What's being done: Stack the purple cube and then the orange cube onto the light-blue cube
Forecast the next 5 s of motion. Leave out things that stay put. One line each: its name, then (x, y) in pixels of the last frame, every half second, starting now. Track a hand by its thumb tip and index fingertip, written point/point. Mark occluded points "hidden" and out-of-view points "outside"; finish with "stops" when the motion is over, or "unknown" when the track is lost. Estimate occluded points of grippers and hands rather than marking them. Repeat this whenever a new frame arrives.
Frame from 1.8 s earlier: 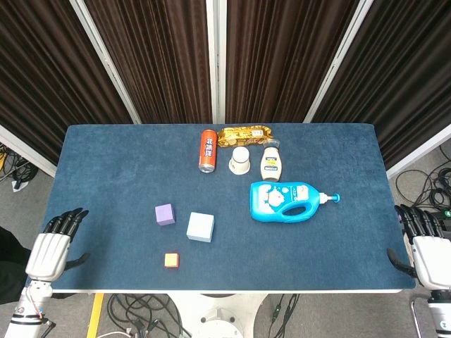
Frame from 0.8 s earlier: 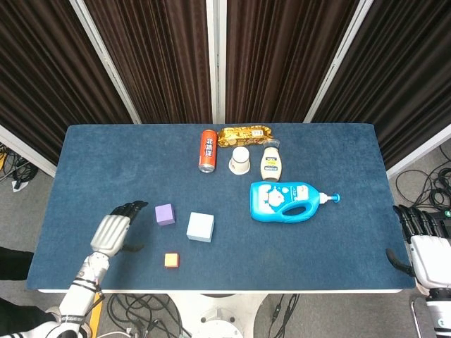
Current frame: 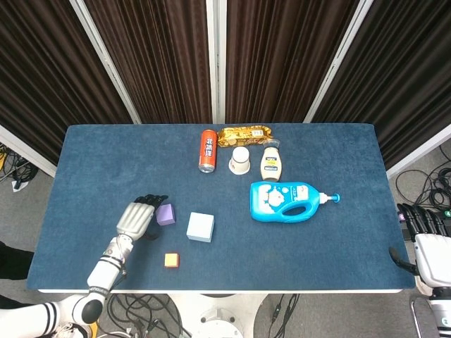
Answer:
purple cube: (165, 215) (165, 215) (165, 215) (164, 211) (172, 208) (183, 208) (195, 218) (199, 223) (201, 223) stops
left robot hand: (159, 235)/(168, 196) (162, 232)/(168, 196) (165, 227)/(171, 195) (166, 220)/(169, 195) (172, 217)/(178, 192) (182, 218)/(192, 192) (194, 228)/(207, 205) (198, 232)/(212, 210) stops
right robot hand: (390, 247)/(397, 204) (391, 246)/(398, 204) (393, 246)/(400, 204) (393, 245)/(401, 202) (394, 244)/(402, 201) stops

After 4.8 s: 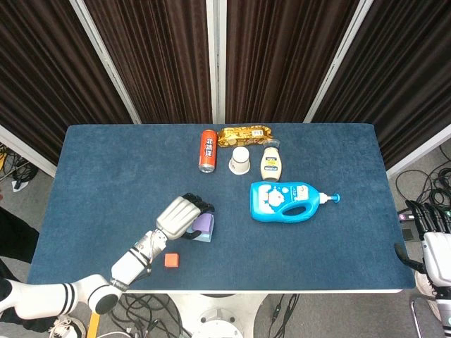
orange cube: (171, 261) (171, 261) (171, 261) (171, 261) (171, 261) (171, 261) (171, 261) (171, 261) (169, 258) (147, 233) (151, 211)
left robot hand: (201, 232)/(214, 210) (196, 233)/(211, 208) (176, 230)/(194, 197) (145, 249)/(156, 211) (162, 264)/(171, 225) (166, 270)/(173, 231) (169, 270)/(175, 233) (172, 269)/(175, 237) (170, 265)/(173, 236) (147, 242)/(151, 212) (150, 220)/(156, 189)

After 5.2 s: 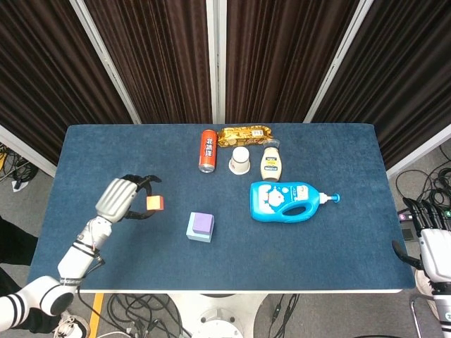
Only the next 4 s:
orange cube: (155, 204) (178, 213) (192, 216) (198, 220) (201, 221) stops
left robot hand: (154, 211)/(161, 181) (176, 223)/(187, 192) (190, 224)/(203, 195) (197, 228)/(210, 200) (200, 228)/(213, 200) (201, 227)/(215, 200) (200, 229)/(215, 201) (185, 228)/(199, 188) (121, 222)/(124, 180)

